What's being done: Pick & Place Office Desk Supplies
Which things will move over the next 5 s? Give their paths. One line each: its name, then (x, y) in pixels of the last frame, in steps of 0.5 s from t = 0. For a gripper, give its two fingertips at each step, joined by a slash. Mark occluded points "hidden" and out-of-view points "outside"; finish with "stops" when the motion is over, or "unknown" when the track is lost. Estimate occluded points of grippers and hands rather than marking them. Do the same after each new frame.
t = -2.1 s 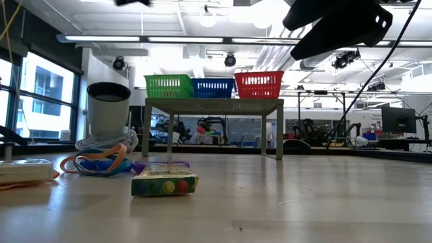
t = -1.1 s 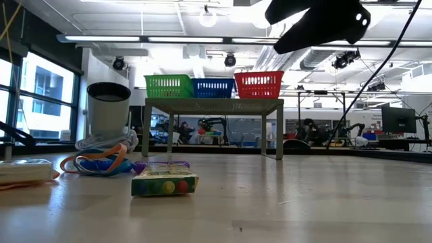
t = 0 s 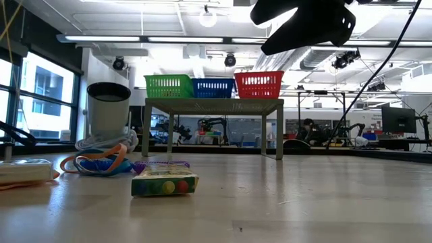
robot's right gripper: (253, 23)/(263, 53) (250, 18)/(261, 50) (250, 19)/(261, 50) (249, 18)/(260, 50) (249, 18)/(260, 49) (249, 18)/(260, 50) (248, 13)/(259, 47) (249, 6)/(257, 43) stops

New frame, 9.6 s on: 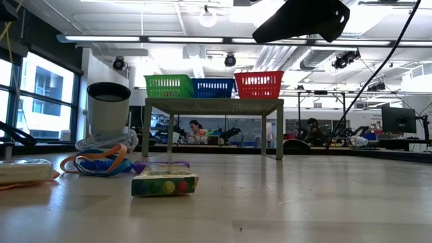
robot's left gripper: outside outside outside outside outside outside outside outside outside outside (50, 70)/(50, 70)
robot's right gripper: outside/(254, 40) outside/(254, 39) outside/(260, 32) outside/(257, 32) outside/(257, 31) outside/(256, 30) outside/(256, 31) outside/(256, 31) outside/(257, 31) outside/(255, 29) outside/(247, 15)

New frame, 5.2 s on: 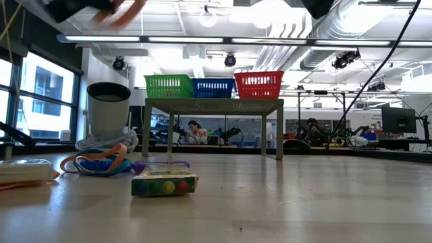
orange rubber band: (119, 12) (153, 19) (174, 22) (179, 23) (188, 31) (197, 39) (227, 47) (257, 56) (325, 16) hidden (260, 46)
robot's left gripper: (109, 19)/(109, 19) (165, 32)/(165, 32) (177, 19)/(177, 19) (189, 10)/(189, 10) (196, 9)/(196, 8) (195, 8)/(195, 8) (188, 6)/outside (191, 11)/outside outside outside (114, 11)/outside
robot's right gripper: outside outside outside/(199, 34) (171, 5)/(196, 46) (169, 25)/(188, 52) (177, 38)/(177, 39) (178, 37)/(178, 37) (196, 56)/(196, 56) (293, 11)/(293, 11) outside (254, 43)/(254, 43)

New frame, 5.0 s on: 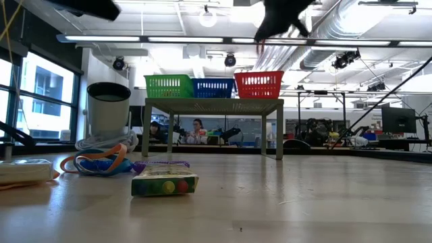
robot's left gripper: (114, 11)/outside (76, 41)/(13, 13) (79, 41)/(20, 13) (77, 42)/(16, 14) (77, 41)/(15, 11) (87, 45)/(35, 20) (89, 46)/(38, 22) (89, 46)/(38, 22) (81, 39)/(27, 25) (60, 43)/outside (50, 49)/outside
robot's right gripper: (254, 43)/(254, 43) (248, 78)/(248, 78) (237, 69)/(248, 75) outside outside outside outside outside outside outside/(288, 15) (225, 28)/(263, 86)

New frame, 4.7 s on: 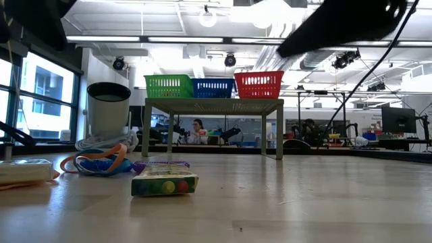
green and yellow crayon box: (165, 181) (162, 182) (158, 182) (150, 181) (141, 179) (139, 179) (139, 179) (139, 179) (148, 180) (164, 182) (167, 182)
robot's left gripper: (60, 47)/(3, 36) (39, 50)/outside outside outside outside (75, 144)/(37, 161) (103, 170)/(71, 188) (111, 182)/(53, 199) (101, 168)/(55, 184) (141, 174)/(111, 184) (120, 143)/(67, 137)
robot's right gripper: (246, 3)/(275, 55) (211, 69)/(258, 112) (106, 182)/(186, 189) (113, 183)/(181, 188) (94, 175)/(166, 188) (95, 175)/(171, 194) (102, 167)/(175, 187) (116, 142)/(180, 167) (117, 111)/(180, 146) (123, 55)/(181, 102) outside/(186, 19)

